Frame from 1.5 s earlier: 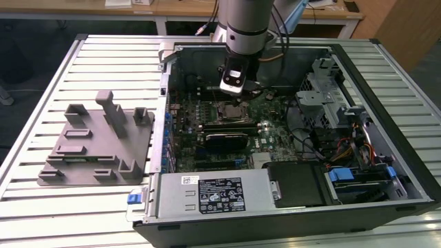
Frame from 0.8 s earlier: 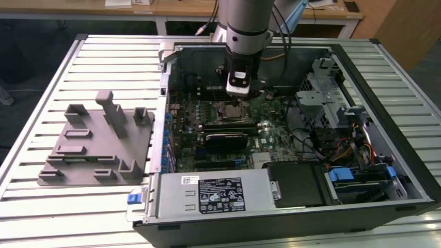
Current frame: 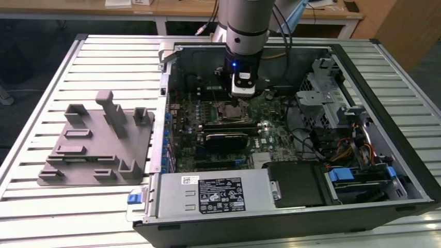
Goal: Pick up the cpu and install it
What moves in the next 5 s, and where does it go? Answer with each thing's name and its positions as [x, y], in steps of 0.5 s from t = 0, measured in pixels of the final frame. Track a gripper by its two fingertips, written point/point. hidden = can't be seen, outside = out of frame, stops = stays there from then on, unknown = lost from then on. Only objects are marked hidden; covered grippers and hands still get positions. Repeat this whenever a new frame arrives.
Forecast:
gripper: [235, 108]/[234, 108] [234, 108]/[234, 108] [234, 108]/[234, 108] [234, 108]/[234, 108] [234, 108]/[233, 108] [233, 108]/[233, 108] [233, 109]/[233, 109] [233, 111]/[232, 111] [229, 112]/[229, 112] [225, 113]/[225, 113] [223, 114]/[223, 114]

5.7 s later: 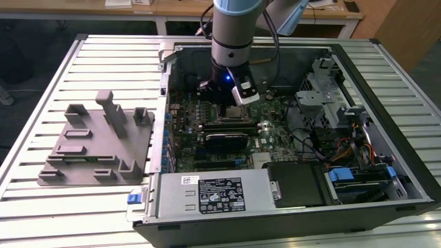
metal CPU socket load plate: [223, 110] [224, 110] [225, 110] [226, 110] [227, 110] [228, 110] [230, 110] stops
gripper: [222, 116]/[222, 116] [223, 116]/[223, 116] [225, 116]/[224, 116] [225, 116]/[224, 116] [225, 114]/[225, 114] [225, 112]/[225, 112] [225, 110]/[225, 110] [225, 110]/[225, 110] [229, 110]/[229, 110] [233, 110]/[233, 110] [233, 108]/[233, 108]

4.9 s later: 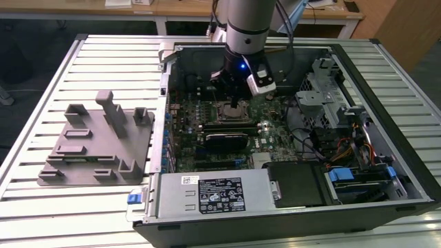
gripper: [233, 109]/[233, 109] [234, 105]/[234, 105] [234, 102]/[234, 102] [235, 102]/[234, 102] [235, 102]/[234, 102] [234, 102]/[234, 102] [231, 102]/[231, 102] [225, 102]/[225, 102] [219, 103]/[219, 103] [211, 103]/[211, 103] [204, 102]/[204, 102]

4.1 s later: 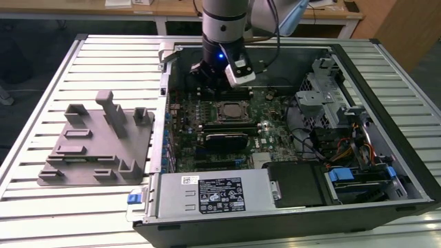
gripper: [218, 103]/[217, 103] [209, 103]/[209, 103] [203, 102]/[203, 102] [203, 100]/[203, 100] [203, 96]/[202, 96] [203, 94]/[202, 94] [203, 93]/[203, 93] [207, 93]/[206, 92] [208, 92]/[208, 92] [212, 92]/[212, 92] [218, 92]/[217, 92]

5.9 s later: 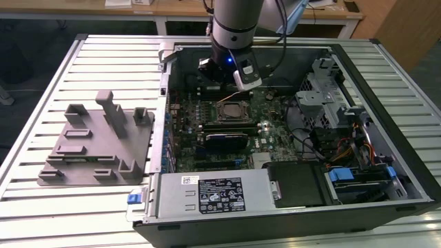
gripper: [223, 93]/[223, 93] [225, 93]/[225, 93] [227, 94]/[227, 94] [228, 94]/[228, 94] [229, 96]/[228, 95] [229, 96]/[229, 96] [230, 97]/[230, 97] stops

